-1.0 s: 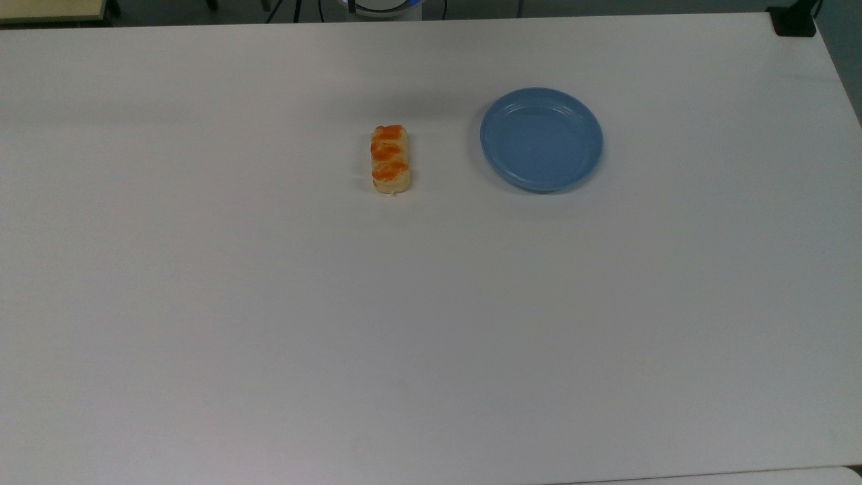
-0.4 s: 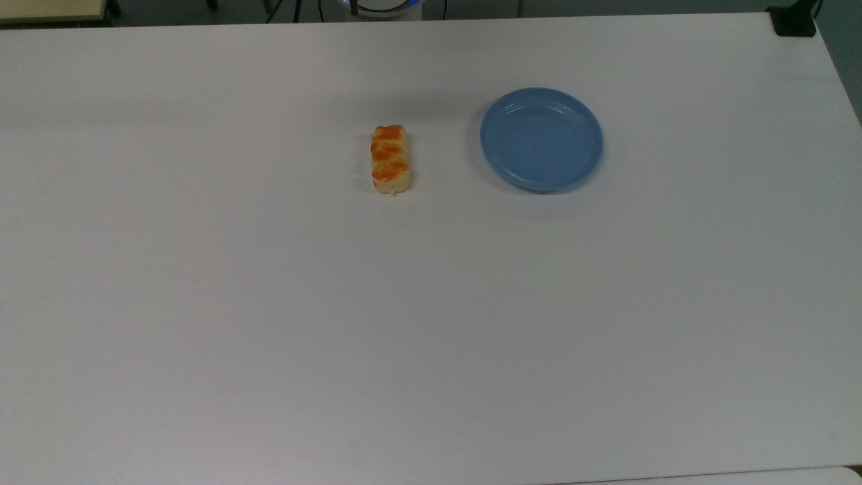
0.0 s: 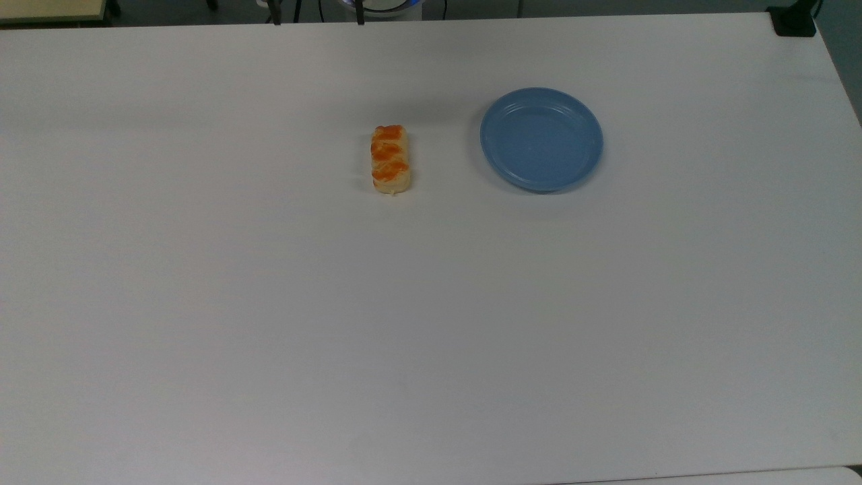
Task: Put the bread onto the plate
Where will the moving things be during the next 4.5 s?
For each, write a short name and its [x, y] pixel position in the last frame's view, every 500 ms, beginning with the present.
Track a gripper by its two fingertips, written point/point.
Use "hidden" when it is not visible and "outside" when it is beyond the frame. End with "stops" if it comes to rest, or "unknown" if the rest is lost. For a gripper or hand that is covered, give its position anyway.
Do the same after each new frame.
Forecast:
golden braided bread: [391, 159] [391, 159] [391, 159] [391, 159] [394, 163] [466, 132] [532, 123] [528, 150] stops
black robot gripper: [277, 23]/[361, 24] [310, 109]/[383, 109] [351, 154]/[414, 151] [368, 164]/[417, 162] [379, 163]/[411, 160] [449, 132]/[483, 132] [518, 126]/[553, 127] [508, 146]/[560, 145] [497, 118]/[559, 118] [382, 101]/[455, 106]

